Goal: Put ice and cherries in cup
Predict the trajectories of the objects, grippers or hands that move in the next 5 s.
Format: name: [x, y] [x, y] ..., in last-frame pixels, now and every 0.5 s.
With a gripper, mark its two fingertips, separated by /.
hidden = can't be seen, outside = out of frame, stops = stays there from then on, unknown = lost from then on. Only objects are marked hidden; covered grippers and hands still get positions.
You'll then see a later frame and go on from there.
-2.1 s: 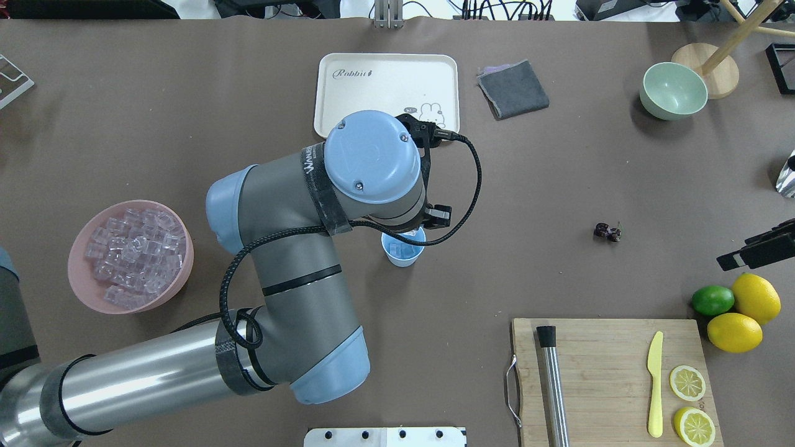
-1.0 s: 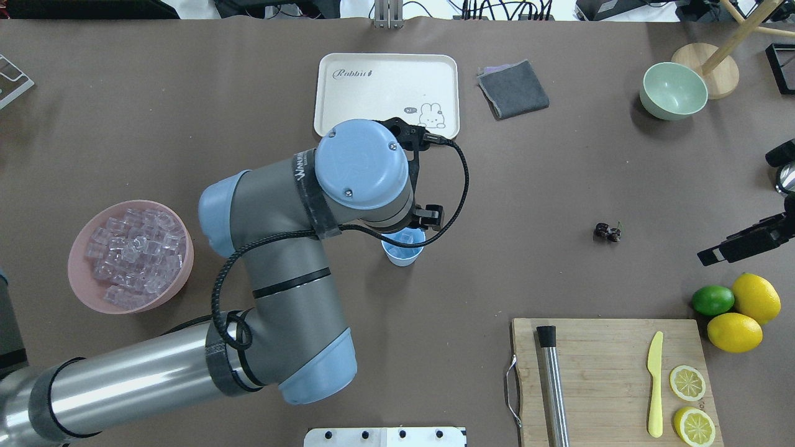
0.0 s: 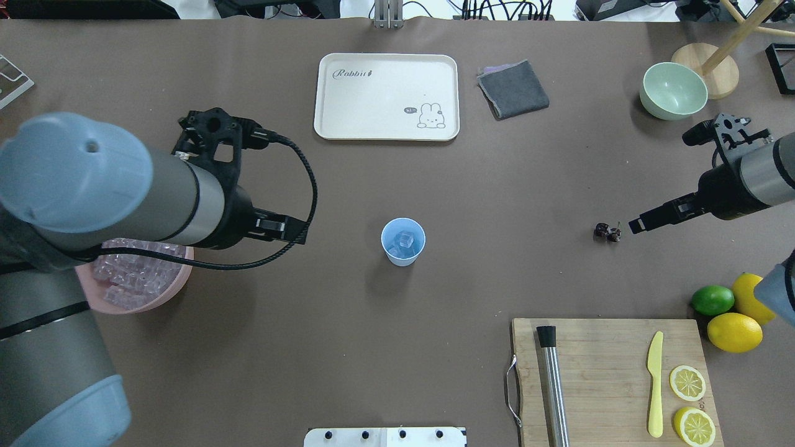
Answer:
dark cherries: [607, 232] [607, 232] [607, 232] [607, 232] [611, 227] [593, 218] [519, 221] [436, 250] [405, 264] [403, 257] [401, 251]
robot's left gripper: [243, 221]/[299, 232] [163, 211]/[220, 227] [153, 209]/[211, 225] [153, 210]/[211, 225] [156, 210]/[213, 225] [149, 206]/[206, 223] [80, 178]/[135, 203] [6, 139]/[57, 169] outside/[29, 173] outside/[7, 180] outside/[7, 179]
robot's right gripper: [633, 228]/[668, 216] [593, 219]/[628, 205] [598, 230]/[619, 218] [607, 229]/[616, 223] [615, 222]/[616, 222] [604, 209]/[605, 209] [526, 209]/[527, 209] [424, 241]/[425, 241] [404, 262]/[405, 262] [399, 246]/[401, 246] [401, 232]/[403, 232]

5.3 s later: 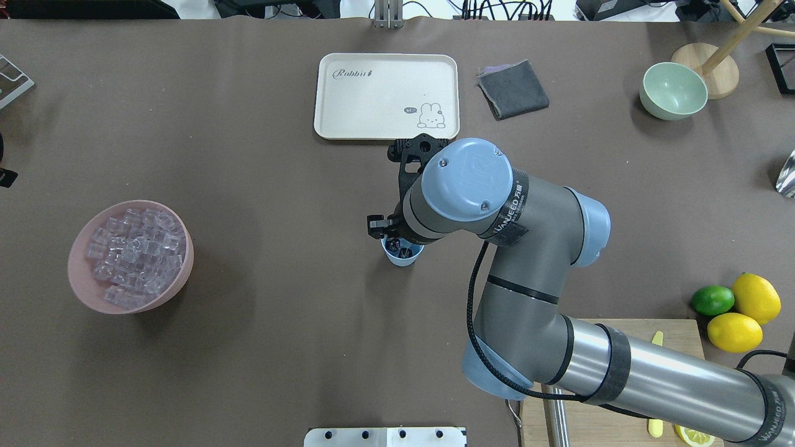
robot's left gripper: outside/[8, 179] outside outside outside outside outside outside outside outside outside outside
robot's right gripper: [393, 234]/[411, 232] [430, 205]/[480, 202] [601, 164]/[649, 155] [780, 180]/outside outside outside outside outside outside outside outside

